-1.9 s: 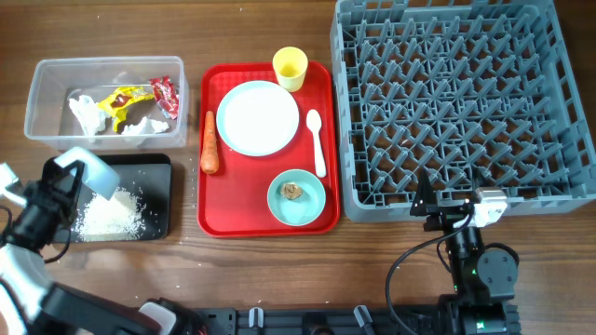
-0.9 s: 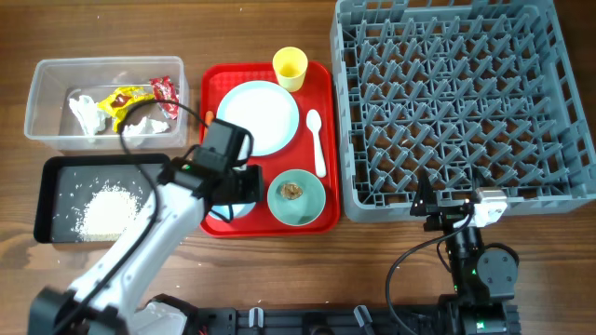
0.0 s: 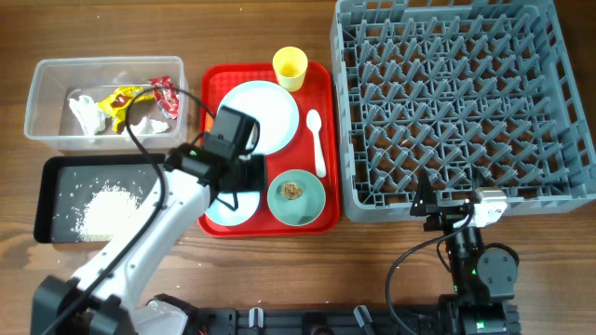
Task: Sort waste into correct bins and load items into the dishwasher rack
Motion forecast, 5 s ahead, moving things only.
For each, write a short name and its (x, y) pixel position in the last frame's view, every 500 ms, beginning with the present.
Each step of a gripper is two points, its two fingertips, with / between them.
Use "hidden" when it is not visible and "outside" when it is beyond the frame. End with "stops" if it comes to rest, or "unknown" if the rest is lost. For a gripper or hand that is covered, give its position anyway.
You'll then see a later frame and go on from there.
robot's left gripper: (254, 174)/(261, 174) (285, 169)/(299, 170) (289, 173)/(321, 176) (282, 183)/(312, 182) (281, 185)/(313, 184) (280, 189)/(310, 189) (281, 193)/(308, 192) (280, 194)/(309, 193) (281, 192)/(309, 192) (284, 189)/(305, 189) (284, 189)/(302, 189)

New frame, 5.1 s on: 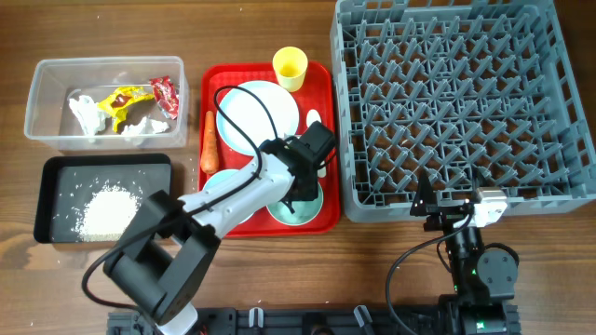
brown food scrap: hidden (293, 186) hidden hidden hidden hidden hidden hidden hidden (74, 201) (74, 201)
robot's left gripper: (284, 189)/(303, 189) (259, 171)/(281, 168) (284, 187)/(306, 186) (283, 184)/(308, 183) (282, 187)/(308, 186) (287, 188)/(302, 187) (268, 179)/(285, 177) (131, 178)/(144, 165) (65, 202)/(73, 185) (62, 215)/(76, 184) (94, 141)/(111, 119)

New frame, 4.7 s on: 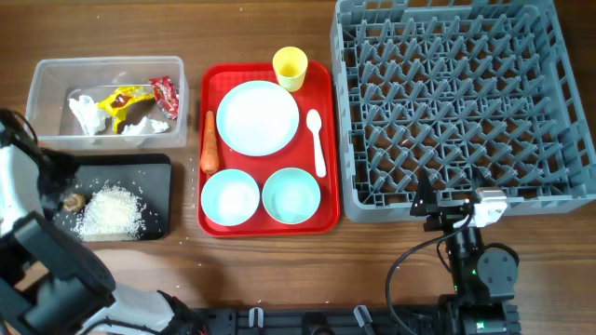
orange carrot: (210, 143) (210, 143) (210, 143) (210, 143) (210, 143) (211, 143) (211, 142) (208, 137) (185, 138) (90, 161) (106, 176)
robot's left gripper: (62, 203)/(73, 177) (157, 125)/(178, 111) (206, 144)/(223, 141) (204, 145)/(224, 143) (203, 152)/(221, 150) (206, 156)/(219, 154) (206, 155)/(217, 155) (202, 146)/(214, 145) (187, 145)/(199, 140) (94, 170)/(100, 158) (116, 183)/(119, 171)

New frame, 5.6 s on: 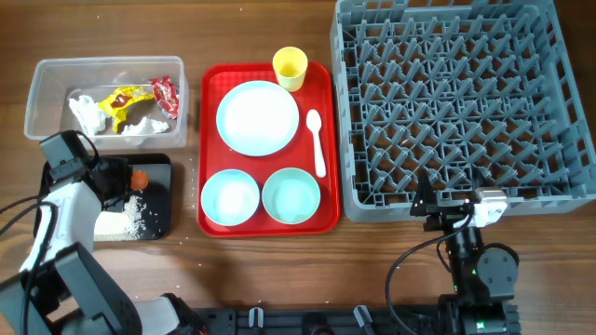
robot's left gripper: (127, 186)/(128, 174) (118, 183)/(122, 155) (180, 125)/(197, 112) (238, 140)/(262, 136) (272, 111)/(297, 110) (295, 118)/(320, 119) (307, 124)/(332, 126) (252, 87)/(280, 82) (259, 71)/(287, 66) (264, 69)/(285, 64) (274, 74)/(278, 72)

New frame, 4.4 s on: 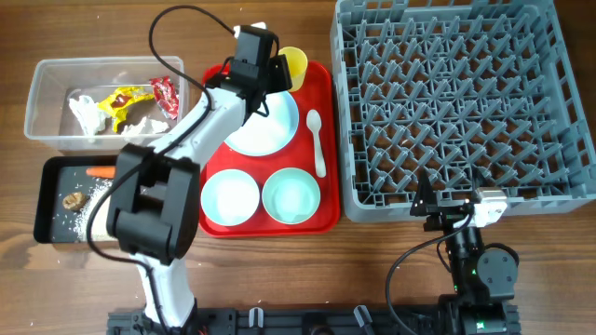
yellow cup: (290, 69) (289, 71) (266, 60) (270, 82) (266, 80) (261, 68) (267, 57) (274, 61) (288, 66) stops
robot's left gripper: (262, 71)/(286, 67) (272, 74)/(281, 71) (269, 64)/(269, 64) (253, 84)/(253, 84) (256, 80)/(256, 80) (249, 68)/(249, 68) (261, 60)/(261, 60) (280, 68)/(280, 68) (287, 71)/(287, 71) stops
robot's right gripper: (423, 171)/(472, 169) (423, 171)/(472, 169) (423, 171)/(472, 169) (423, 171)/(472, 169) (412, 174)/(452, 170) (406, 130)/(450, 125) (358, 96)/(361, 69) (309, 96)/(316, 67) (306, 99)/(307, 62) (298, 96)/(299, 61) (291, 91)/(293, 57)

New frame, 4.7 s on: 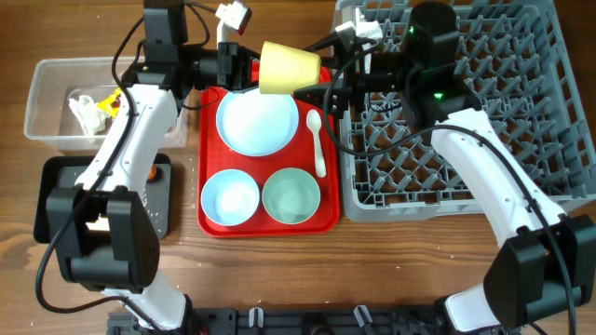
yellow cup: (290, 68) (289, 68) (288, 68) (286, 70) (284, 72) (284, 72) (285, 72) (295, 74) (310, 70) (341, 53) (393, 29)
robot's left gripper: (287, 72)/(287, 72) (287, 72)/(287, 72) (286, 72)/(286, 72) (287, 72)/(286, 72) (287, 73)/(286, 72) (281, 71)/(280, 69) (278, 70)/(277, 67) (276, 69)/(274, 66) (276, 68)/(275, 65) (271, 66)/(270, 64) (271, 65)/(270, 63)
robot's right gripper: (295, 95)/(296, 59) (289, 92)/(291, 58) (286, 88)/(289, 56) (284, 90)/(286, 57) (283, 90)/(286, 58) (283, 91)/(285, 59) (283, 92)/(285, 60) (296, 92)/(296, 60) (316, 81)/(317, 52) (343, 66)/(346, 40) (394, 32)/(410, 23)

